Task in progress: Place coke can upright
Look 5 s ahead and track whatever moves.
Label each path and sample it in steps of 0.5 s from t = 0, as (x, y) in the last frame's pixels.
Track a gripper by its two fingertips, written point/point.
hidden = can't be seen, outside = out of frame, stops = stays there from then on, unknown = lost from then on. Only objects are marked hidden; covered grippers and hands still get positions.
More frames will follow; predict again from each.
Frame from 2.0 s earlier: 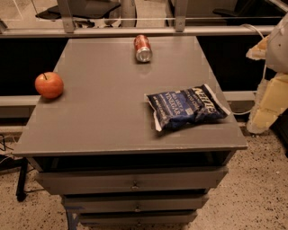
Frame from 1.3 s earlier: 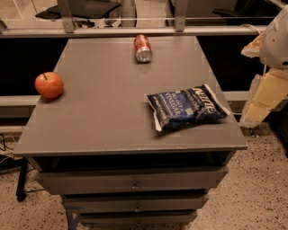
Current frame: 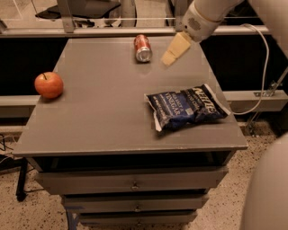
robot gripper: (164, 66)/(198, 36) (155, 59)/(198, 38) (151, 56)/(197, 39) (145, 47)/(191, 35) (122, 32)/(171, 29) (108, 27)/(157, 23) (104, 31)/(152, 22) (108, 36)/(153, 26) (112, 41)/(155, 31) (117, 46)/(155, 35) (123, 49)/(153, 40)

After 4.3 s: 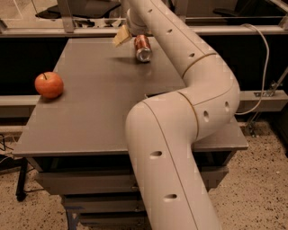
red coke can: (143, 48) (143, 48) (143, 48) (144, 46) (148, 38) (155, 31) (163, 32) (172, 38) (176, 42) (173, 42) (175, 45)
robot gripper: (115, 44)/(156, 34) (121, 48)/(154, 38) (127, 52)/(152, 42) (132, 52)/(151, 43) (137, 40)/(154, 33) (144, 31)/(158, 25) (153, 31)/(164, 24) (163, 37)/(172, 30) (167, 41)/(176, 34) (166, 42)/(174, 34) (168, 45)/(177, 37)

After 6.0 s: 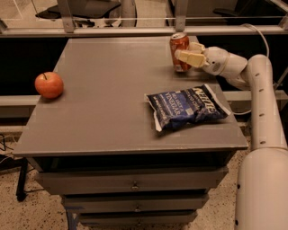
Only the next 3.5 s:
red coke can: (180, 53) (183, 55) (186, 57) (189, 59) (191, 60) stops
robot gripper: (176, 54)/(185, 45) (179, 57)/(188, 48) (183, 60)/(192, 50) (185, 62)/(195, 52) (187, 64)/(197, 53) (187, 66)/(198, 55) (198, 75)/(202, 54) (208, 83)/(206, 53)

